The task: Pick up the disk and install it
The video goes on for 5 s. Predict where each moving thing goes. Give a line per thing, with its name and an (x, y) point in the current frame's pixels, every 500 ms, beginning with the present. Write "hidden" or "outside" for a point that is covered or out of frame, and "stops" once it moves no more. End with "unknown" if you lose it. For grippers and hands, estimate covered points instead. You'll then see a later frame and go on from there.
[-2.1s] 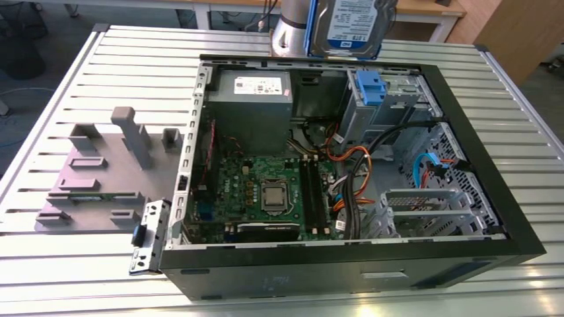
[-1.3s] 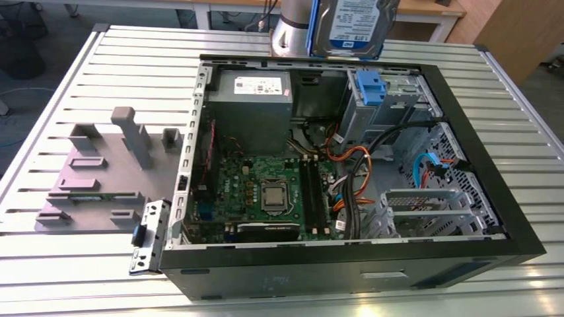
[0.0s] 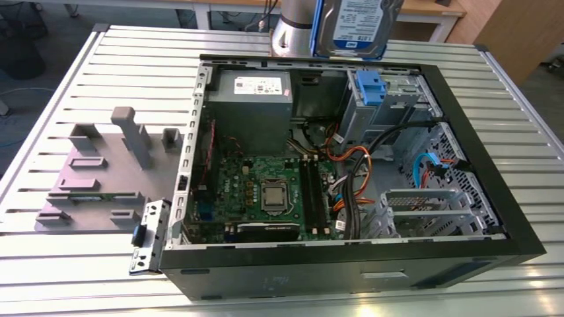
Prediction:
hard disk in blue caddy: (357, 20) (358, 20) (359, 20) (361, 21) (362, 21) (364, 21) (365, 21) (368, 21) stops

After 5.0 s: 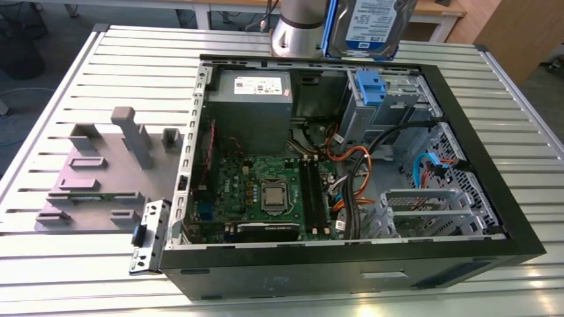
hard disk in blue caddy: (371, 21) (372, 21) (374, 21) (375, 21) (377, 21) (378, 21) (380, 21) (381, 21) (383, 21) stops

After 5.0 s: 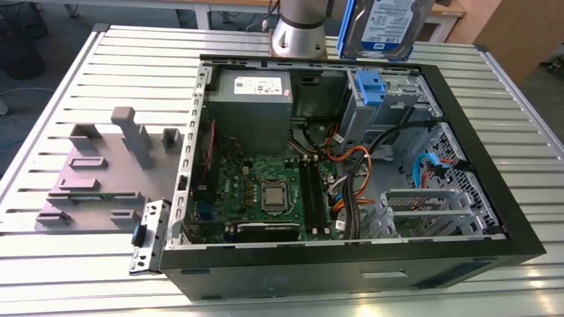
hard disk in blue caddy: (387, 22) (389, 22) (390, 22) (392, 22) (394, 22) (396, 22) (397, 22) (399, 22) (401, 22) stops

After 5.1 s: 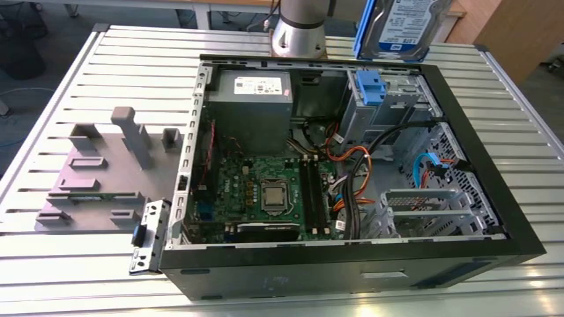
hard disk in blue caddy: (405, 22) (406, 22) (407, 22) (409, 22) (410, 23) (412, 23) (413, 23) (414, 23) (416, 23) stops

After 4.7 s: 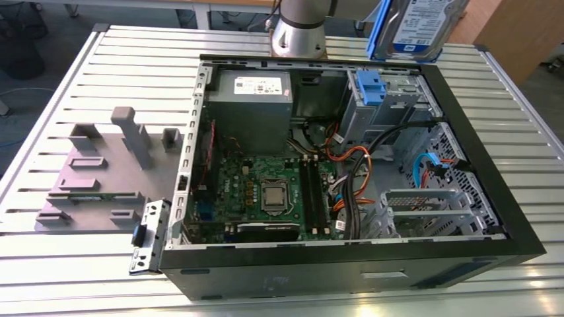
hard disk in blue caddy: (419, 23) (420, 23) (422, 23) (423, 23) (424, 23) (426, 23) (427, 23) (429, 23) (430, 23) stops

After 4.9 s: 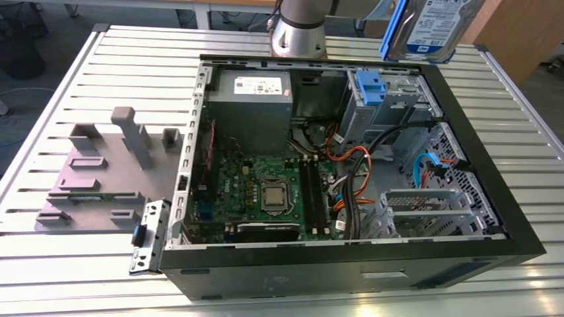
hard disk in blue caddy: (433, 24) (435, 24) (436, 24) (437, 24) (439, 24) (440, 24) (442, 24) (443, 24) stops

